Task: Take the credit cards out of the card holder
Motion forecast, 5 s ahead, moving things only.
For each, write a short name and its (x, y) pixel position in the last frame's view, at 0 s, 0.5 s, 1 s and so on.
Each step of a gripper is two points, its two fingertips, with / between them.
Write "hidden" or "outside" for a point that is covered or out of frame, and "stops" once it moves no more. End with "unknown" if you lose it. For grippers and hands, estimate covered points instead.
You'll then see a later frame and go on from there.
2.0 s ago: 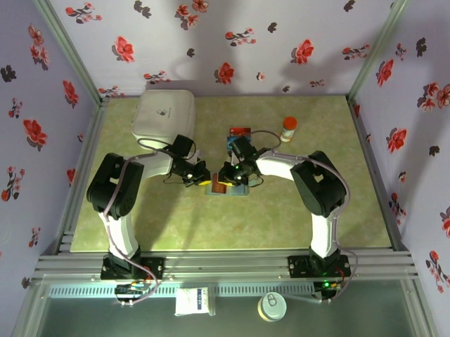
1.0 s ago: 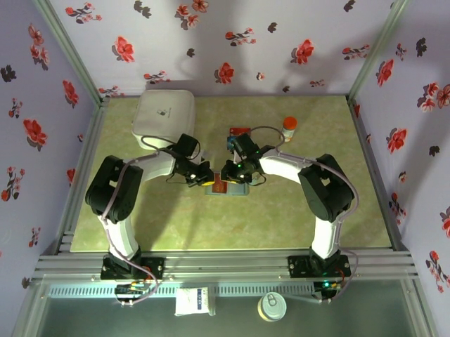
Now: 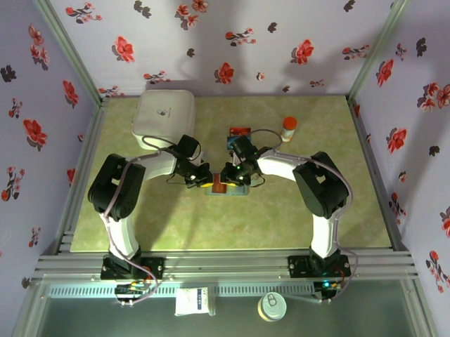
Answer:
red credit card: (219, 183) (219, 183) (219, 183) (220, 182) (225, 181) (236, 175) (246, 160) (245, 148) (243, 137) (241, 131) (240, 132)
robot's left gripper: (212, 184)/(212, 183) (212, 184)/(212, 184) (212, 184)/(212, 184) (212, 184)/(212, 184) (212, 184)/(212, 183) (212, 183)/(212, 183) (212, 179)/(212, 179) (204, 178)/(205, 178) stops
robot's right gripper: (222, 182)/(228, 183) (221, 182)/(226, 183) (223, 182)/(226, 183) (225, 182)/(226, 182) (231, 180)/(232, 181) (240, 173)/(241, 173) (248, 159)/(248, 158) (250, 136)/(250, 135) (245, 126)/(245, 125) (244, 127)/(244, 124) (242, 122)/(245, 118)

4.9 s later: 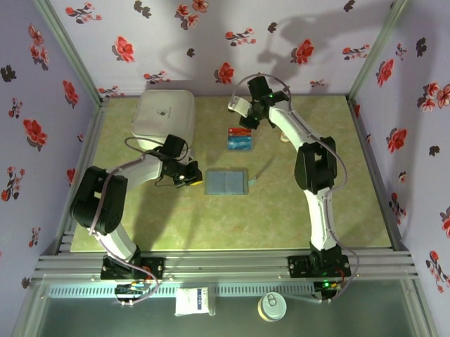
robot's left gripper: (201, 181)/(201, 180) (205, 180)/(205, 180) (206, 181)/(207, 181) (206, 183)/(207, 183) (206, 183)/(207, 183) (203, 179)/(203, 179) (169, 166)/(182, 162) (125, 172)/(149, 164) (114, 167)/(139, 162) (124, 158)/(148, 156) (125, 156)/(148, 154)
robot's right gripper: (243, 123)/(245, 119) (239, 137)/(243, 136) (220, 171)/(225, 172) (212, 179)/(216, 181) (216, 183)/(220, 184) (221, 176)/(227, 177) (263, 165)/(279, 167) (307, 168)/(332, 173) (305, 155)/(329, 159) (299, 155)/(323, 158) (301, 154)/(325, 157)

